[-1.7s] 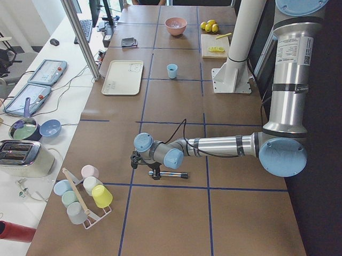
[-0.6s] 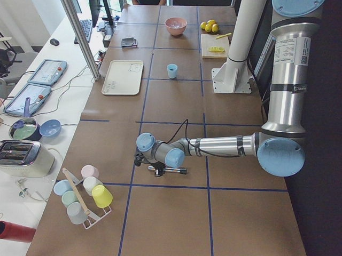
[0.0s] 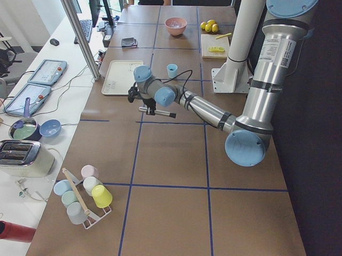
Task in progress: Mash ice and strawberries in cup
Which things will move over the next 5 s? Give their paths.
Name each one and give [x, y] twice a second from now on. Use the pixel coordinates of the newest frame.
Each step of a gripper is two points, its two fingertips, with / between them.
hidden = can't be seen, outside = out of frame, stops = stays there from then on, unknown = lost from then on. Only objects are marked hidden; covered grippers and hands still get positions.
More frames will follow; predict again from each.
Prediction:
steel muddler with black tip: [158, 113] [162, 82] [166, 53] [164, 51] [163, 50] [168, 51] [172, 53] [172, 55] [172, 57] stops
robot's left gripper: [153, 120]/[154, 116] [167, 73]/[169, 70] [162, 53]/[164, 51] [159, 48]/[162, 46] [161, 48]/[164, 46] [168, 50]/[171, 48] [169, 51]/[172, 50] [169, 54]/[172, 52] [169, 56]/[172, 54] stops

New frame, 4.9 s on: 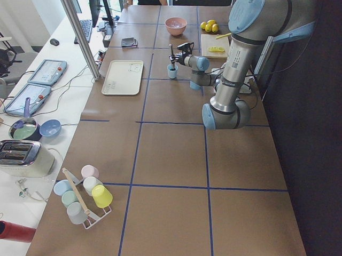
steel muddler with black tip: [173, 59] [170, 54] [168, 49] [163, 59] [155, 83] [151, 109] [157, 139] [160, 156] [162, 167] [163, 170] [162, 171]
robot's left gripper: [170, 57]/[173, 55] [170, 50]/[174, 49] [167, 42]/[170, 40] [160, 53]/[162, 51] [149, 75]/[151, 72] [146, 110]/[147, 106] [154, 145]/[155, 141] [159, 165]/[160, 161] [159, 171]/[160, 167] [159, 173]/[160, 169] [158, 175]/[159, 171]

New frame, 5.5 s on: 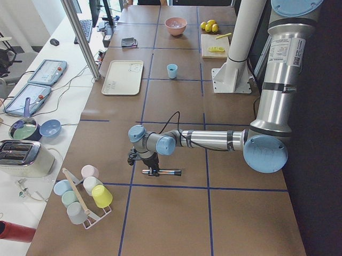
robot's left gripper: [158, 176]/[159, 171] [156, 177]/[158, 166] [148, 163]/[151, 148] [142, 167]/[148, 150] [145, 177]/[151, 158] [154, 179]/[158, 159] [163, 179]/[168, 159] [164, 173]/[169, 154] [168, 173]/[174, 155] [171, 177]/[176, 159] [172, 179]/[176, 161]

